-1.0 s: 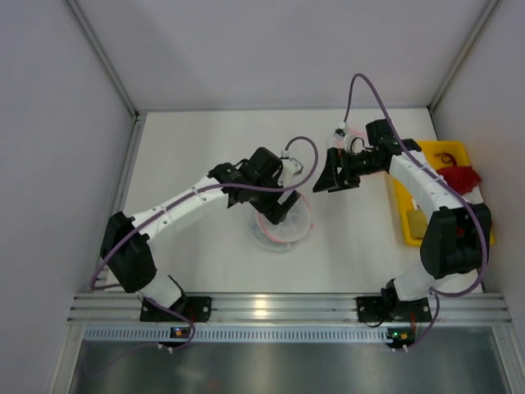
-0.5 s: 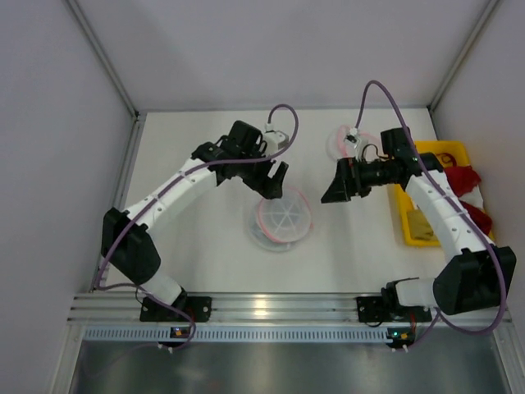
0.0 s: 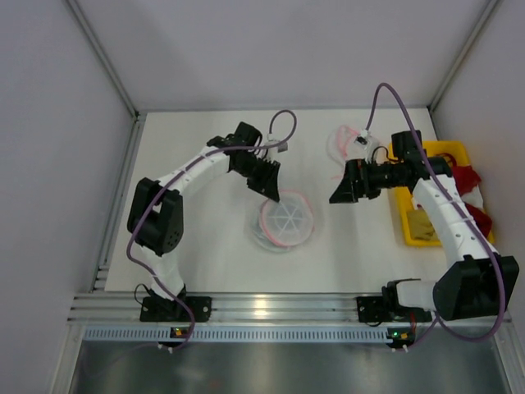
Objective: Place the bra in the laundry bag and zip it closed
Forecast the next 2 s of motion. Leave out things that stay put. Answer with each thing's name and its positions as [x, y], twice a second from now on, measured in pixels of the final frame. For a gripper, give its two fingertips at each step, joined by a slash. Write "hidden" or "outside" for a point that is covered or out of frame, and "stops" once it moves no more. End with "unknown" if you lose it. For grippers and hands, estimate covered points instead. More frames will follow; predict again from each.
white mesh laundry bag with pink trim: [283, 221] [257, 191] [228, 159] [204, 131] [206, 129]
robot's left gripper: [275, 199]/[278, 200] [220, 130]/[220, 130] [193, 131]/[193, 131] [184, 140]/[190, 130] [166, 131]/[184, 126]

